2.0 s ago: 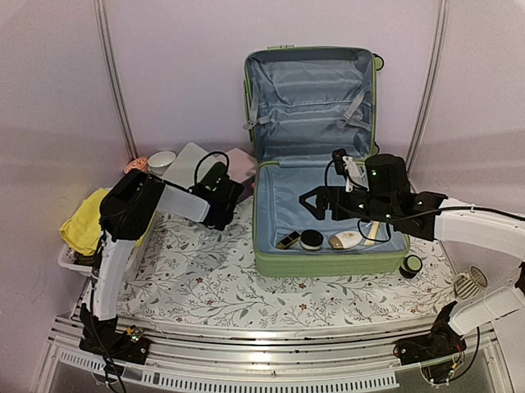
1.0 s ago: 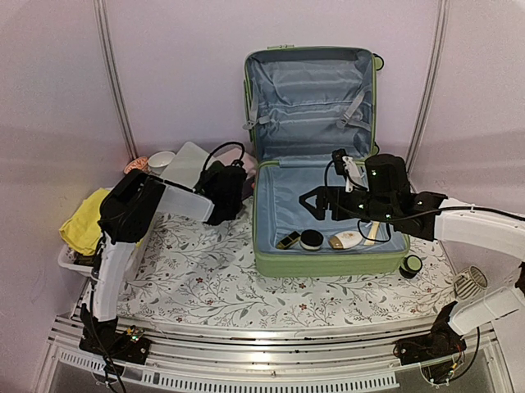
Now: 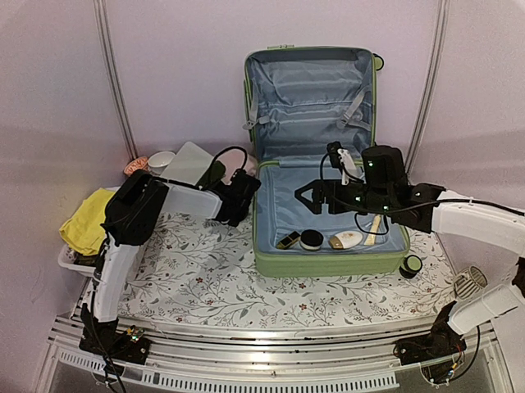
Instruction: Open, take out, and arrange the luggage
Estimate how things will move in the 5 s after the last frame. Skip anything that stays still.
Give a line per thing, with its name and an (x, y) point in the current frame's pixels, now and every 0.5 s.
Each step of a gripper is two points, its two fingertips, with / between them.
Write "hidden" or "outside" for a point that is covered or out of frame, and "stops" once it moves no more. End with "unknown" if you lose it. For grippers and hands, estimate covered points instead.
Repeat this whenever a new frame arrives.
white box with green drawer: (193, 170) (193, 170) (193, 170) (192, 170) (191, 170) (188, 175) (185, 180) (185, 182) (183, 187) stops
robot's left gripper: (205, 184)/(215, 195) (197, 189)/(205, 197) (197, 184)/(205, 192) (200, 185)/(205, 191) (201, 183)/(204, 187) (206, 176)/(208, 180) (213, 174)/(213, 174) (214, 182)/(214, 182) (209, 180)/(224, 191) (218, 185)/(230, 194) (214, 186)/(222, 197)

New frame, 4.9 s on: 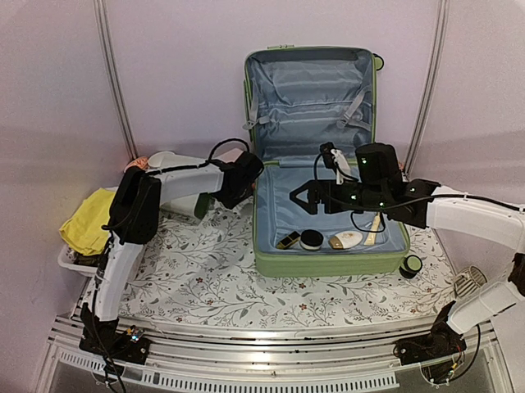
robot's left gripper: (215, 187)/(224, 197) (213, 184)/(219, 195) (209, 189)/(212, 201) (208, 183)/(213, 196) (204, 170)/(216, 180) (202, 184)/(219, 184) (203, 192)/(227, 184) (210, 191)/(228, 182) (199, 206)/(215, 193) (198, 205)/(210, 189) (198, 205)/(210, 189)

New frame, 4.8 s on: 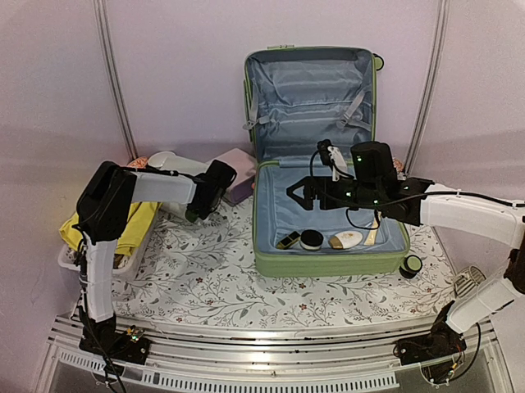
robot's left gripper: (197, 207)/(209, 191) (202, 205)/(214, 189) (204, 201)/(216, 184) (207, 195)/(219, 178) (210, 191)/(221, 175) (216, 190)/(227, 173) (205, 201)/(220, 182) (196, 174)/(218, 158) (203, 156)/(226, 144) (216, 166)/(241, 156) (235, 160)/(262, 151)
robot's right gripper: (288, 191)/(314, 190) (288, 190)/(314, 188) (288, 191)/(314, 190) (288, 191)/(314, 190) (290, 190)/(317, 188) (296, 188)/(322, 186) (297, 181)/(324, 182) (305, 161)/(332, 169) (307, 158)/(333, 169) (311, 154)/(339, 163) (331, 146)/(360, 155)

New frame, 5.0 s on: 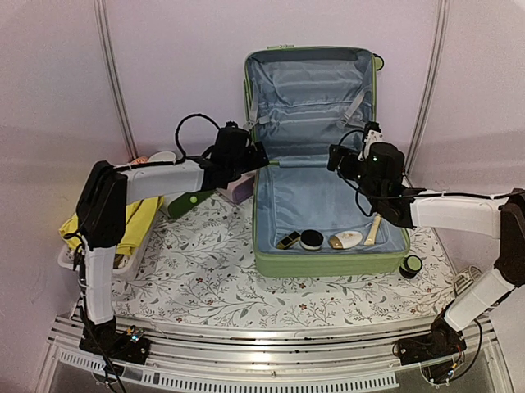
robot's left gripper: (236, 161)/(263, 152) (240, 166)/(268, 158) (220, 168)/(250, 161) (191, 158)/(222, 155) (189, 153)/(218, 159) (196, 159)/(218, 172) (194, 153)/(212, 168) (201, 179)/(212, 190) (192, 202)/(199, 211) (191, 195)/(197, 204) (194, 188)/(199, 197)
robot's right gripper: (332, 147)/(361, 155) (335, 146)/(365, 153) (357, 141)/(387, 149) (362, 158)/(393, 162) (362, 176)/(392, 177) (359, 182)/(388, 183) (357, 184)/(385, 185) stops

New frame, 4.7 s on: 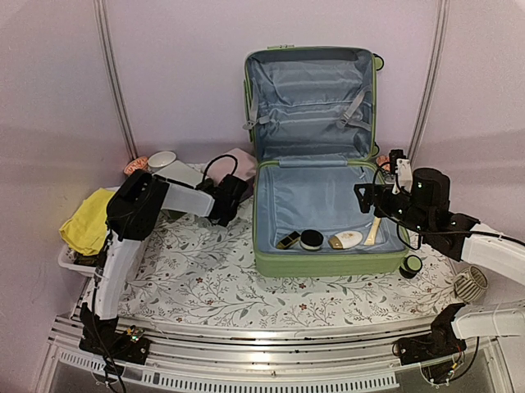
robot's left gripper: (193, 190)/(199, 198) (194, 190)/(199, 199) (192, 194)/(198, 203) (191, 198)/(195, 204) (190, 208)/(191, 210) (190, 199)/(197, 213) (188, 192)/(193, 204) (188, 193)/(191, 198) (189, 195)/(191, 199) (188, 192)/(192, 201) (185, 192)/(190, 201)

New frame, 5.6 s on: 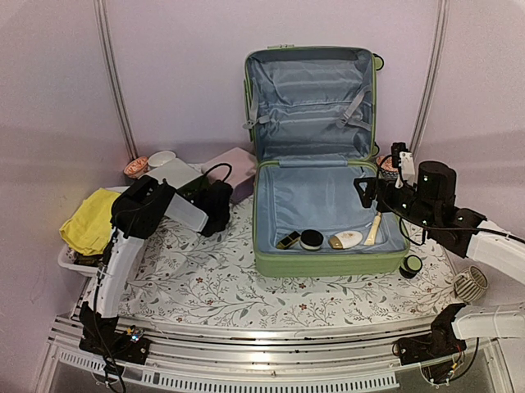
white box with green drawer: (176, 187) (176, 187) (179, 189) (183, 193) (185, 196) stops
robot's left gripper: (185, 190)/(188, 197) (185, 191)/(187, 195) (190, 198)/(192, 203) (198, 209)/(199, 213) (202, 217)/(204, 222) (201, 220)/(207, 231) (192, 218)/(207, 239) (194, 219)/(219, 239) (229, 197)/(258, 211) (240, 184)/(269, 197) (233, 175)/(261, 184)
robot's right gripper: (356, 181)/(384, 181) (356, 179)/(384, 180) (356, 179)/(384, 180) (355, 180)/(382, 180) (350, 182)/(377, 182) (347, 181)/(374, 181) (341, 182)/(369, 181) (333, 206)/(361, 201) (336, 230)/(364, 224) (330, 239)/(356, 234) (321, 241)/(348, 235)

